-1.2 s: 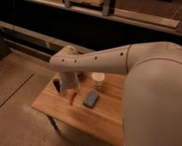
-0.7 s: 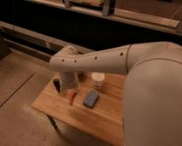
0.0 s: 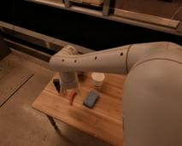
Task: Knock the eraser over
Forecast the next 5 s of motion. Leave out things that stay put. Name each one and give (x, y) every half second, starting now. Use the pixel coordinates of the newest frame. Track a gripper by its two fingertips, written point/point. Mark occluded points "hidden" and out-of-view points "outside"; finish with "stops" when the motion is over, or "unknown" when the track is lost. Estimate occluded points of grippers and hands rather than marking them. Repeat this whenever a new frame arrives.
dark gray eraser: (59, 85) (59, 85) (59, 85) (59, 85) (59, 85) (59, 85) (59, 85) (59, 85) (58, 90) (57, 98) (57, 100)
robot's right gripper: (63, 96)/(81, 94) (63, 96)/(81, 94) (63, 96)/(81, 94) (63, 96)/(81, 94) (63, 96)/(81, 94) (63, 96)/(81, 94) (63, 95)/(80, 93) (68, 91)/(78, 90) (65, 81)/(66, 80) (59, 86)/(60, 87) (62, 91)/(63, 92)

